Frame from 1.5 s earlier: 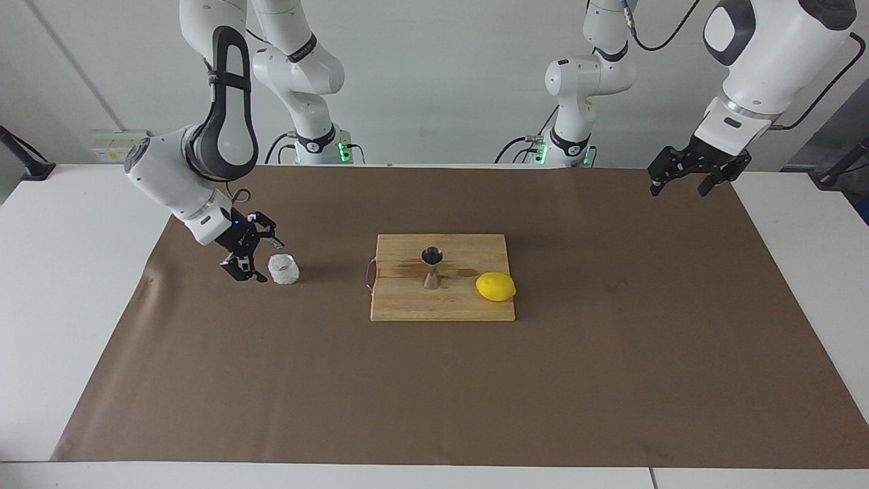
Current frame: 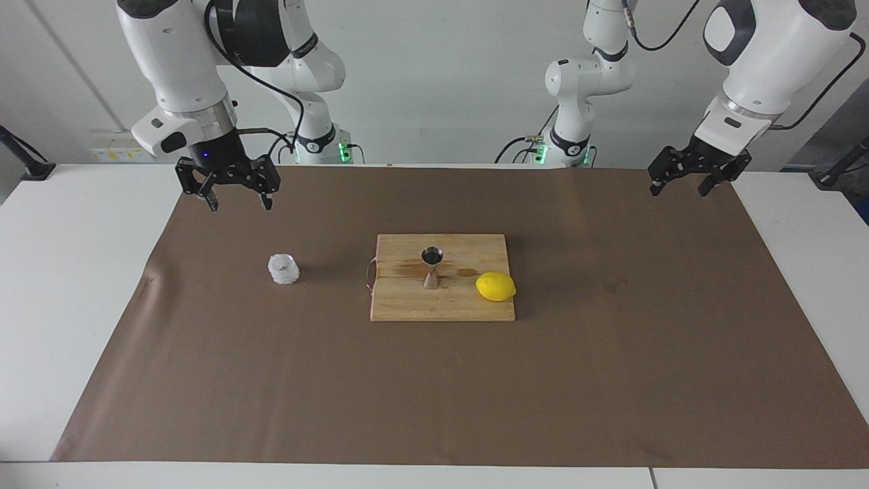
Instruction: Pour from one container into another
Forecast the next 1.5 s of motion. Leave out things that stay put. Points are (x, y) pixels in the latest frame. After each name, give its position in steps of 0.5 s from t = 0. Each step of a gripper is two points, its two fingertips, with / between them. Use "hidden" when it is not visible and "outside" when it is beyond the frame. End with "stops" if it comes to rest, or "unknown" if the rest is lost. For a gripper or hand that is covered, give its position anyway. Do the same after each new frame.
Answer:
robot's right gripper: (218, 209)/(268, 207) (216, 187)/(265, 190) (222, 180)/(269, 185) (222, 182)/(269, 187)

